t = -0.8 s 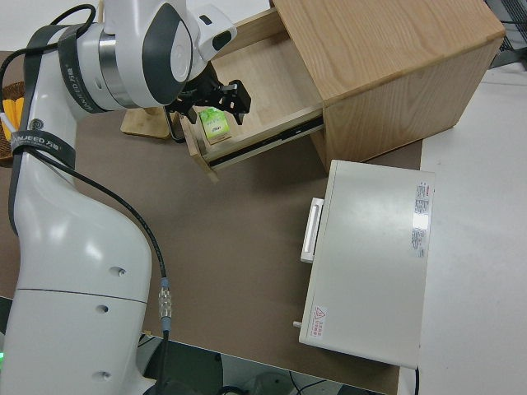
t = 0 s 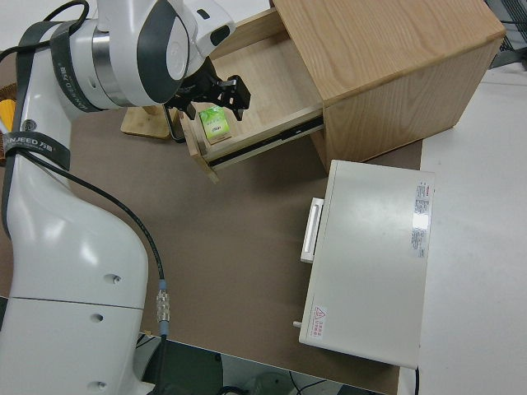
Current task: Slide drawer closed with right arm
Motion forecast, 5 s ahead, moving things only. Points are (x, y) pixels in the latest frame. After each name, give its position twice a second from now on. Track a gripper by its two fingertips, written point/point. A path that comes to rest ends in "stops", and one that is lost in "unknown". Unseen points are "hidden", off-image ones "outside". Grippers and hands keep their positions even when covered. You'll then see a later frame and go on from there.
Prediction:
wooden drawer with black handle: (245, 92) (245, 92) (245, 92) (245, 92) (245, 92) (245, 92) (245, 92) (245, 92) (251, 90) (259, 87) (275, 80)
black robot gripper: (193, 118)/(240, 120) (189, 116)/(226, 118) (194, 115)/(215, 116) (200, 114)/(205, 114) (167, 108)/(171, 109) (153, 119)/(157, 120) (142, 133)/(145, 134) (131, 147)/(134, 148) (149, 142)/(152, 143) (169, 136)/(172, 136) (191, 128)/(195, 128)

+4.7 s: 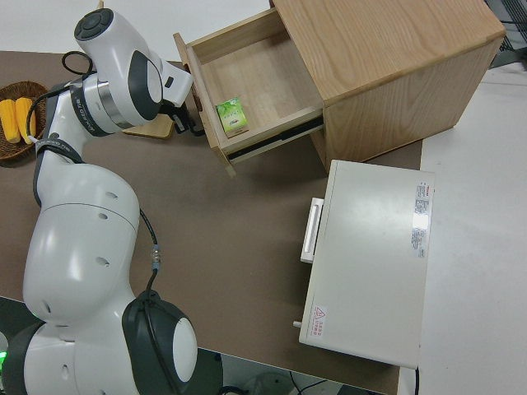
wooden drawer with black handle: (262, 86) (286, 76) (310, 65) (332, 56) (340, 53) (348, 50) (354, 47) stops
black robot gripper: (178, 132)/(181, 133) (203, 123)/(206, 124) (228, 114)/(232, 115) (253, 105)/(256, 106) (262, 105)/(265, 105) (271, 104)/(274, 104) (276, 104)/(279, 104) (250, 108)/(253, 109) (224, 112)/(227, 113) (205, 120)/(209, 121) (199, 124)/(214, 127)

